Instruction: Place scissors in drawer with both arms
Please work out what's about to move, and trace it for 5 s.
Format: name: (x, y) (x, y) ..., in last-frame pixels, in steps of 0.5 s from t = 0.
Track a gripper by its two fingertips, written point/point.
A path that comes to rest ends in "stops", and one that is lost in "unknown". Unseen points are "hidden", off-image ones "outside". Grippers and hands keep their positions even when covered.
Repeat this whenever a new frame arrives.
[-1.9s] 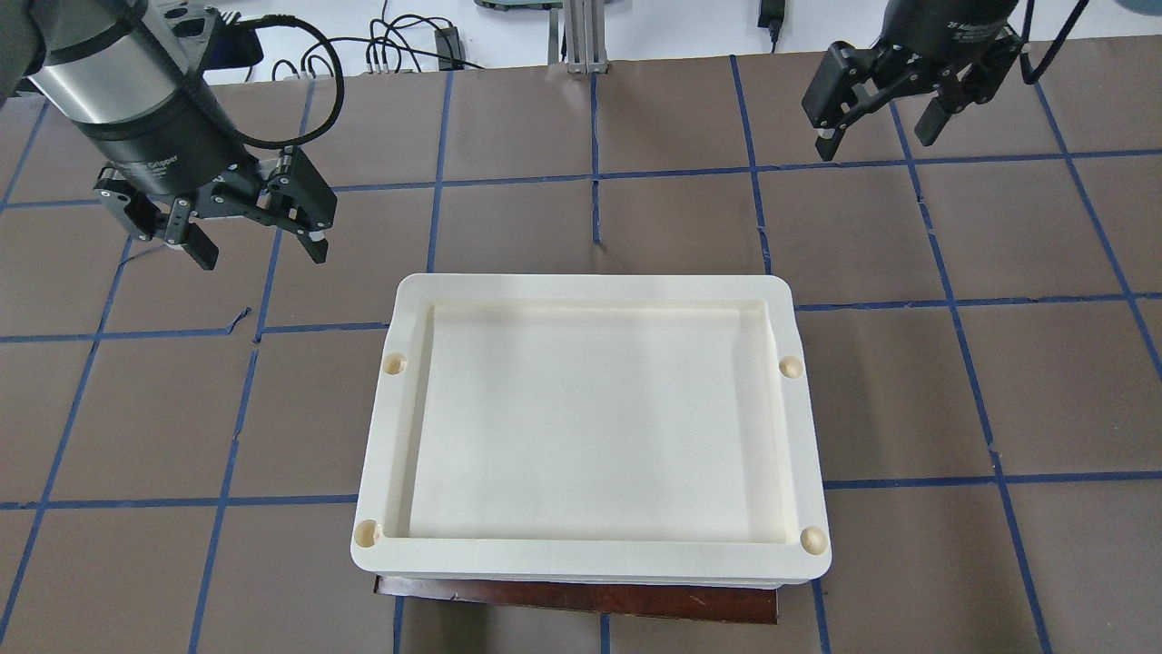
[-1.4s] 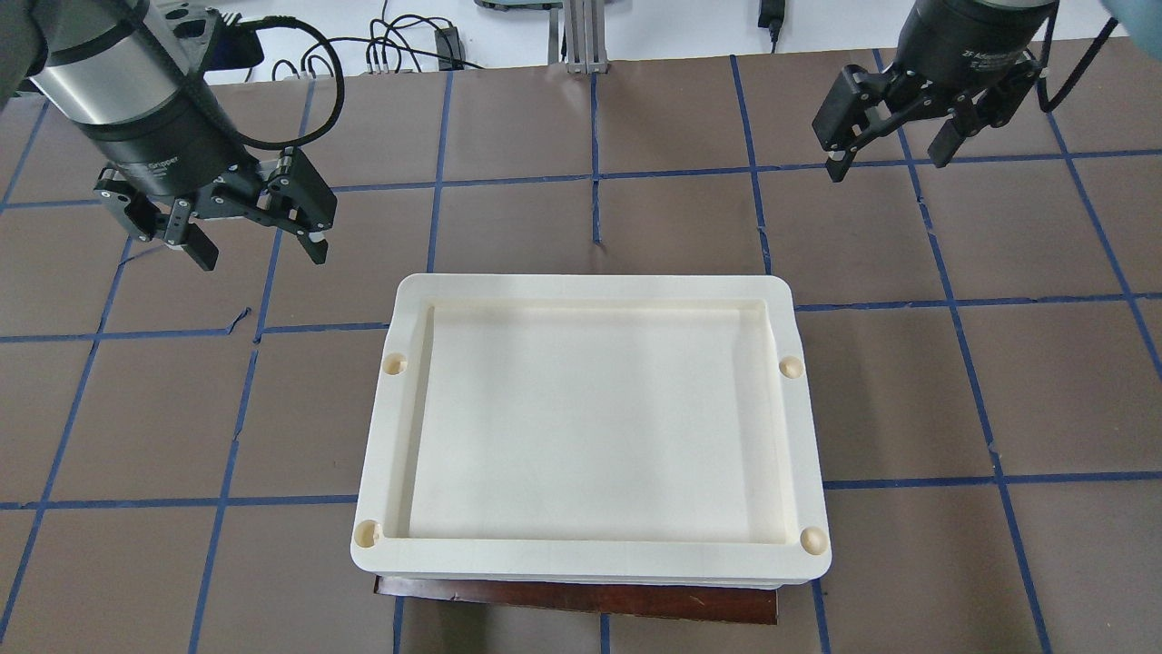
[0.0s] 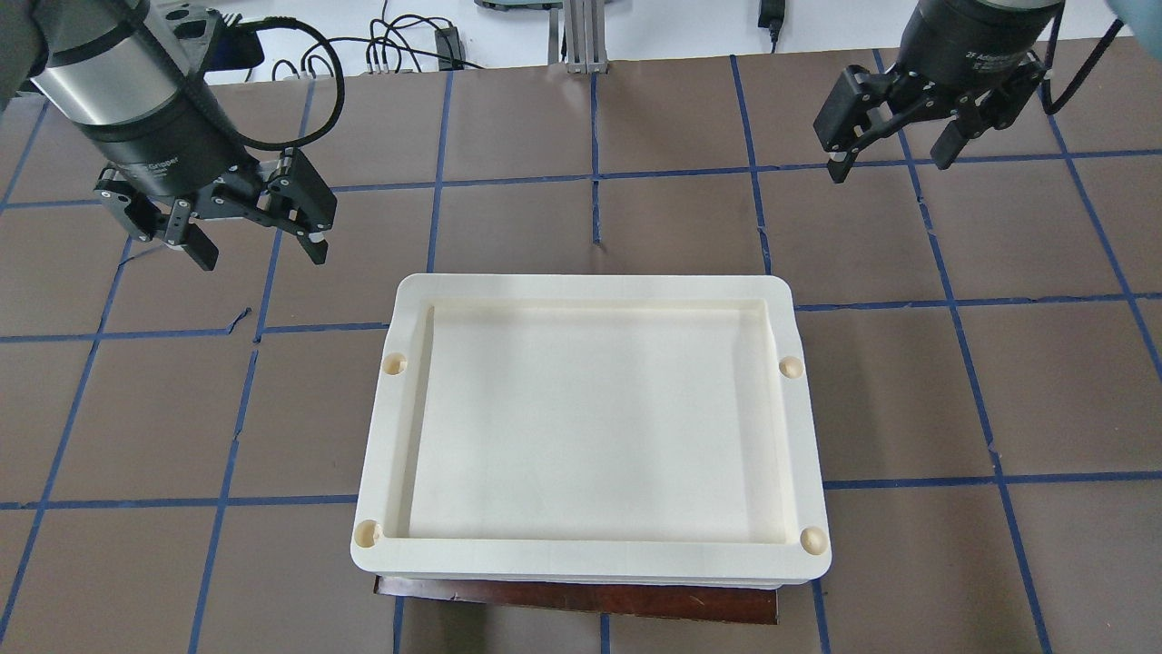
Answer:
robot's right gripper: (837, 175)/(933, 163) (837, 175)/(933, 164) (837, 176)/(933, 164) (837, 177)/(933, 165) (836, 176)/(932, 164) (836, 176)/(933, 164) (834, 175)/(930, 163) (779, 169)/(865, 160) (717, 204)/(793, 196) (698, 266)/(769, 257) (671, 299)/(744, 289)

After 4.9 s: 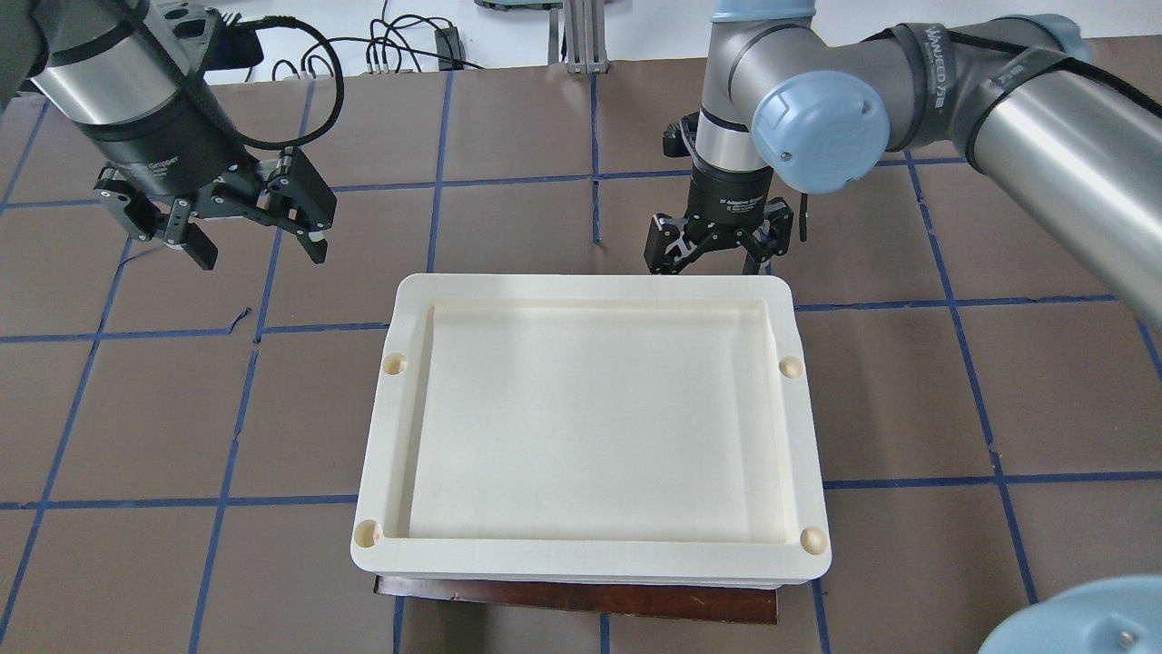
robot's right gripper: (674, 293)/(746, 283) (673, 309)/(747, 299) (677, 319)/(752, 309) (676, 322)/(751, 312) (674, 328)/(750, 318) (675, 329)/(751, 320) (675, 329)/(752, 320) (675, 327)/(752, 318) (680, 293)/(757, 284) (744, 192)/(830, 187) (802, 136)/(903, 132)

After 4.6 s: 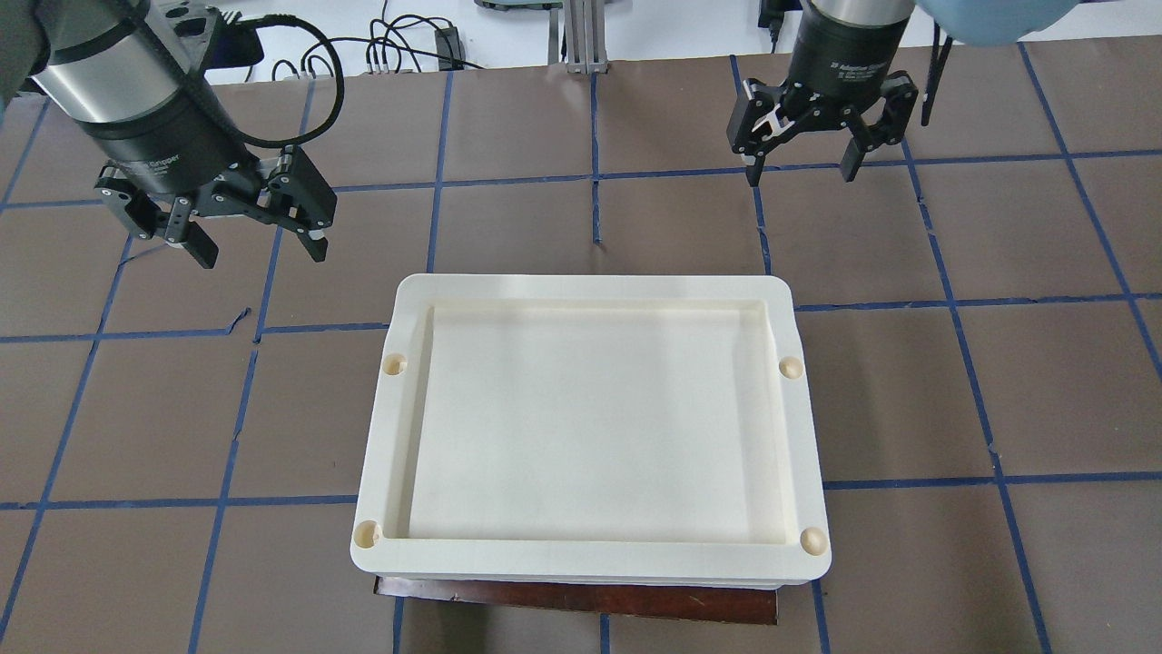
robot's right gripper: (762, 174)/(851, 170) (805, 134)/(908, 130) (807, 142)/(910, 136) (807, 143)/(910, 138) (807, 146)/(910, 140) (799, 170)/(898, 165) (800, 182)/(899, 177) stops

